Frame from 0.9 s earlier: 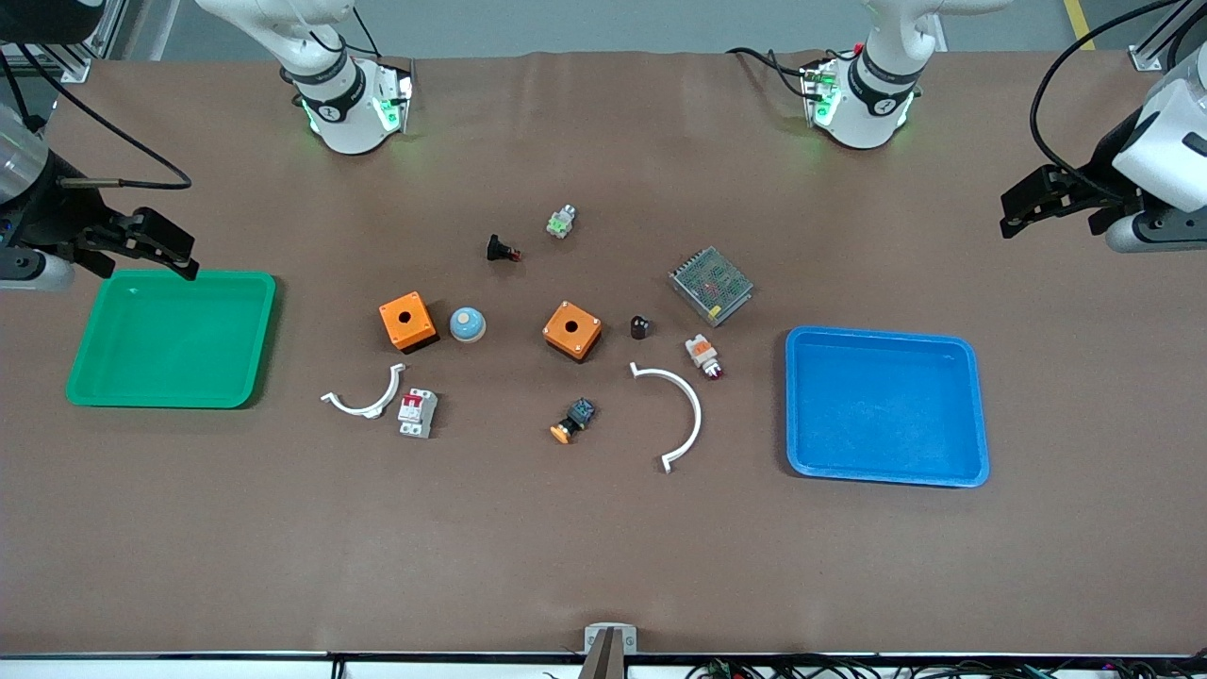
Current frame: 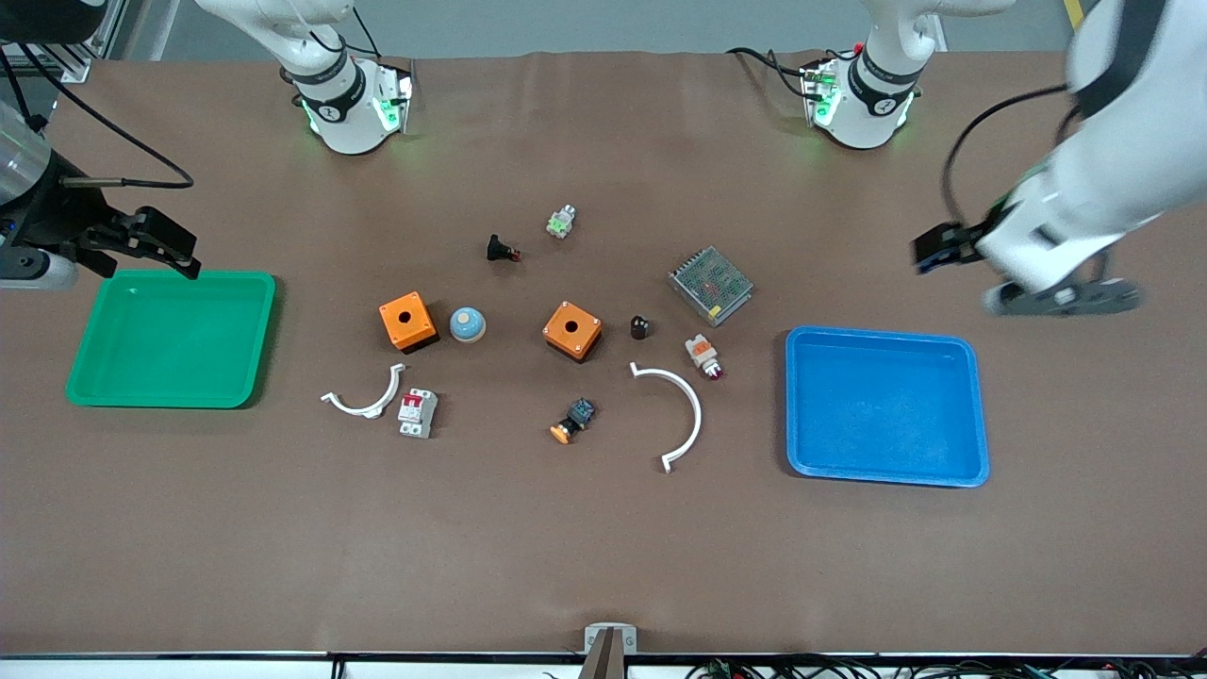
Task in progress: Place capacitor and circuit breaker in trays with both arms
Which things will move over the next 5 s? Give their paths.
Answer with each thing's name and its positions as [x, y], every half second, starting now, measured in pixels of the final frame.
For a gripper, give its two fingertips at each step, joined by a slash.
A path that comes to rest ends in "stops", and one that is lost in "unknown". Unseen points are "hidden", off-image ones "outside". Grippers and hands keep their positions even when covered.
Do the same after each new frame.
white and red circuit breaker: [417, 413] [417, 413] [417, 413] [417, 413] [416, 418] [405, 420] [310, 391] [224, 359] [214, 348] stops
small black capacitor: [639, 326] [639, 326] hidden hidden hidden [645, 340] [777, 366] [869, 382] [875, 397] [883, 395] [884, 394]
robot's left gripper: [924, 267]/[999, 266] [714, 333]/[772, 323] [631, 338]/[671, 321] [632, 334]/[662, 316] [632, 330]/[654, 316] [653, 346]/[667, 336] [779, 366]/[795, 354] [872, 380]/[888, 371] [871, 396]/[887, 388] [873, 411]/[906, 395] [965, 399]/[1028, 381]
robot's right gripper: [116, 270]/[193, 271] [170, 306]/[239, 306] [284, 376]/[340, 389] [367, 395]/[413, 414] [405, 391]/[445, 407] [403, 400]/[423, 406] [294, 377]/[318, 379] [209, 340]/[231, 338] [195, 329]/[215, 326] [135, 347]/[184, 336] [112, 335]/[174, 324]

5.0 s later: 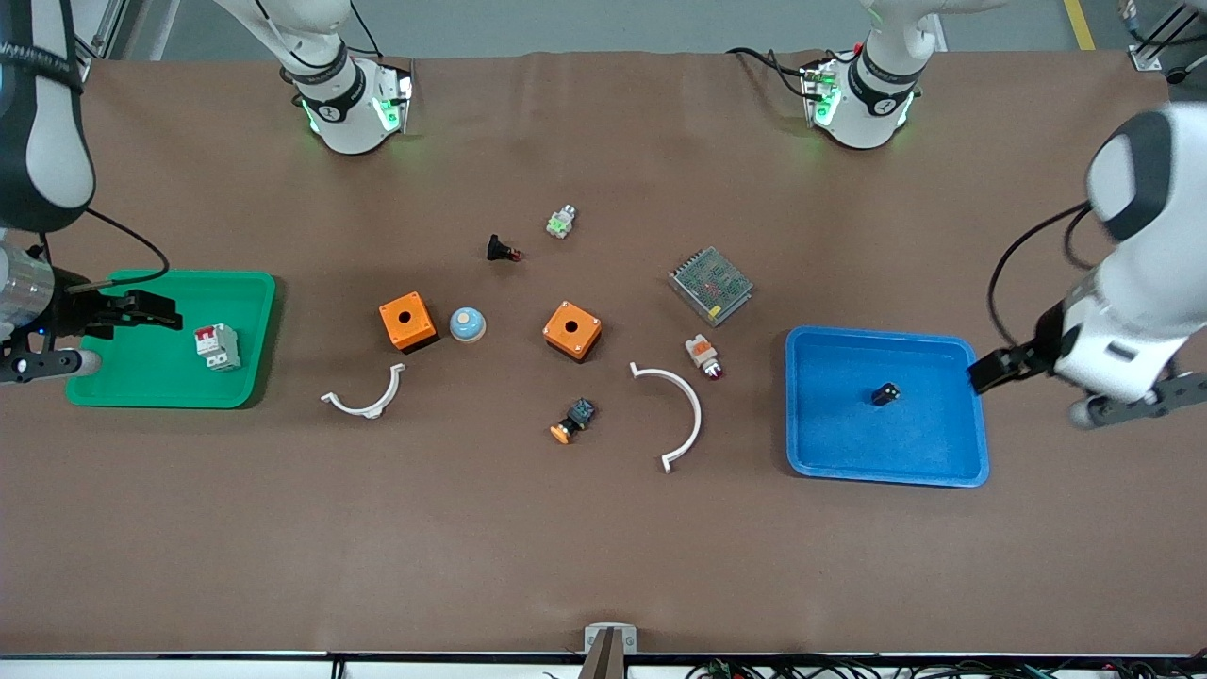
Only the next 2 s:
robot's left gripper: [975, 390]/[1040, 373] [1036, 278]/[1117, 273] [1032, 226]/[1112, 224] stops
robot's right gripper: [114, 333]/[177, 323] [73, 335]/[147, 331] [57, 346]/[136, 340] [74, 334]/[153, 330] [61, 287]/[142, 286]

